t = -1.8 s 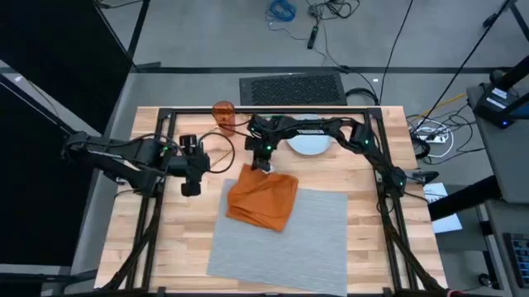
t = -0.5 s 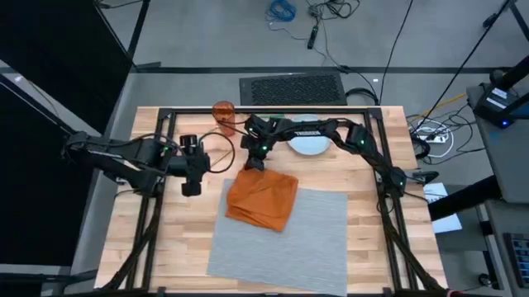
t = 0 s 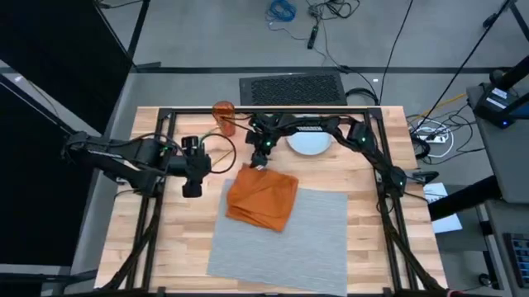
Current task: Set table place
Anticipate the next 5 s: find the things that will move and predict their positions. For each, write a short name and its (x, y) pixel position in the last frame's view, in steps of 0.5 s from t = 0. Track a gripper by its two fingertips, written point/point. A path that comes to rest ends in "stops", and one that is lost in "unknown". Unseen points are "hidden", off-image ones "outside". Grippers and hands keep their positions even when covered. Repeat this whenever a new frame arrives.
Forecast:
left gripper: (205, 171)/(205, 175) (209, 171)/(209, 175) (217, 171)/(217, 175) (222, 172)/(222, 176) (226, 175)/(226, 180) (230, 179)/(230, 183) (231, 181)/(231, 185) (231, 181)/(231, 185) (230, 181)/(230, 185) (229, 181)/(229, 186) (226, 178)/(226, 186)
right gripper: (250, 167)/(262, 168) (260, 159)/(275, 164) (272, 179)/(288, 192) (286, 199)/(301, 217) (288, 210)/(301, 228) (284, 214)/(297, 229) (285, 214)/(296, 229) (285, 213)/(295, 228) (281, 213)/(291, 228) (268, 216)/(279, 231) (264, 203)/(276, 218)

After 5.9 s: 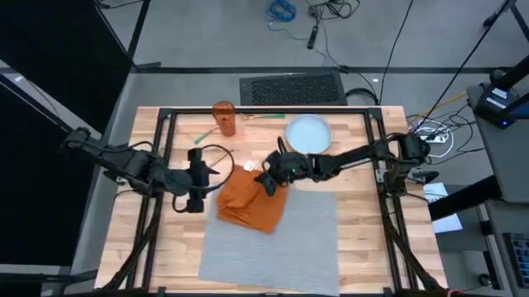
left gripper: (220, 173)/(219, 187) (217, 180)/(217, 195) (215, 181)/(215, 196) (216, 183)/(216, 197) (219, 186)/(220, 200) (224, 189)/(225, 202) (225, 189)/(227, 203) (227, 192)/(229, 205) (229, 200)/(230, 213) stops
right gripper: (255, 179)/(270, 196) (247, 171)/(261, 184) (245, 167)/(257, 178) (250, 176)/(263, 187) (253, 195)/(269, 206) (255, 214)/(274, 224) (255, 218)/(274, 228) (257, 222)/(275, 232) (263, 229)/(276, 236) (266, 236)/(277, 242) (269, 242)/(279, 247)

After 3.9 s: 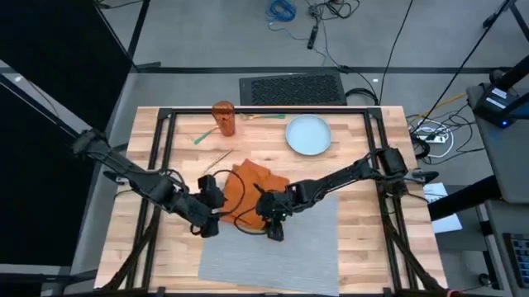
orange cloth napkin: (253, 198) (253, 198) (253, 198) (253, 198) (253, 198) (253, 197) (253, 195) (252, 194) (252, 193) (256, 193) (263, 192)
gray woven placemat: (272, 237) (272, 237) (272, 237) (272, 237) (272, 236) (272, 235) (272, 234) (271, 232) (271, 231) (275, 231) (282, 231)
right gripper: (262, 228)/(275, 235) (265, 234)/(277, 241) (268, 241)/(278, 246) (268, 240)/(276, 243) (265, 231)/(271, 233) (264, 226)/(270, 228) (263, 223)/(270, 226) (262, 222)/(269, 224) (263, 221)/(269, 224) (269, 221)/(275, 224) (279, 222)/(285, 224)

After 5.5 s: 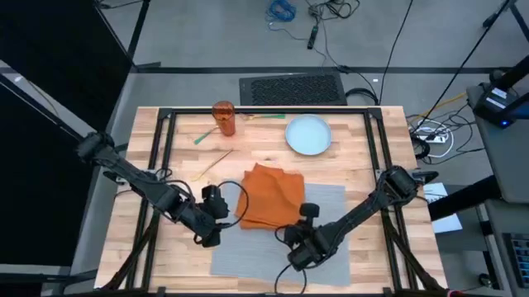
orange cloth napkin: (270, 199) (274, 200) (277, 202) (278, 204) (280, 205) (281, 207) (280, 208) stops
left gripper: (231, 212)/(232, 224) (238, 214)/(240, 226) (246, 216)/(247, 228) (251, 216)/(252, 225) (256, 216)/(256, 223) (260, 216)/(259, 221) stops
right gripper: (287, 228)/(293, 229) (289, 230)/(295, 231) (291, 232)/(298, 233) (286, 233)/(292, 235) (281, 235)/(287, 237) (274, 234)/(280, 237) (266, 228)/(271, 231) (260, 221)/(265, 226) (261, 218)/(265, 224) (261, 216)/(265, 223) (265, 216)/(269, 223)

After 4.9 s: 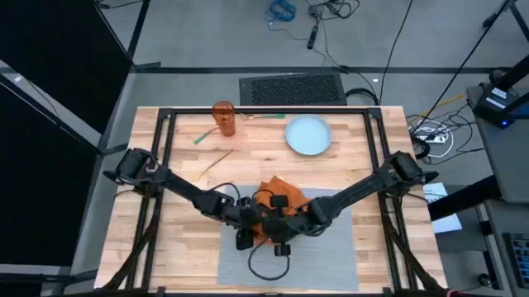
left gripper: (260, 219)/(259, 224) (260, 219)/(259, 224) (260, 219)/(259, 224) (260, 219)/(259, 224) (260, 219)/(259, 224) (260, 220)/(259, 225) (260, 221)/(260, 226) (260, 222)/(259, 227) (259, 223)/(258, 228) (258, 222)/(257, 228) (250, 212)/(249, 225)
right gripper: (261, 214)/(265, 222) (281, 220)/(285, 229) (292, 219)/(299, 230) (304, 218)/(312, 232) (315, 217)/(326, 234) (311, 214)/(317, 226) (303, 208)/(307, 216) (295, 201)/(300, 209) (292, 200)/(297, 211) (288, 198)/(293, 214) (287, 196)/(292, 214)

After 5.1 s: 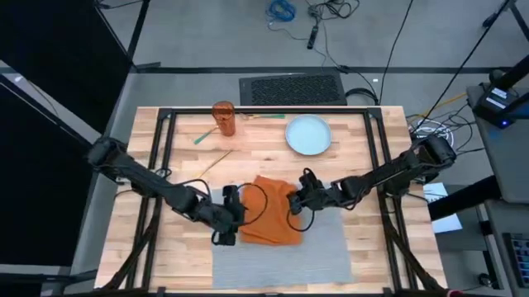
left gripper: (248, 210)/(247, 224) (250, 212)/(251, 227) (264, 208)/(265, 222) (273, 211)/(274, 223) (275, 207)/(277, 219) (275, 205)/(276, 217) (258, 197)/(260, 209) (237, 186)/(240, 199) (223, 179)/(225, 193) (217, 180)/(220, 194) (211, 181)/(214, 195)
right gripper: (287, 196)/(292, 214) (281, 190)/(288, 210) (280, 189)/(288, 209) (280, 186)/(289, 205) (279, 183)/(289, 202) (279, 182)/(288, 201) (277, 183)/(286, 201) (276, 185)/(284, 200) (270, 188)/(277, 202) (257, 194)/(265, 207) (245, 200)/(253, 212)

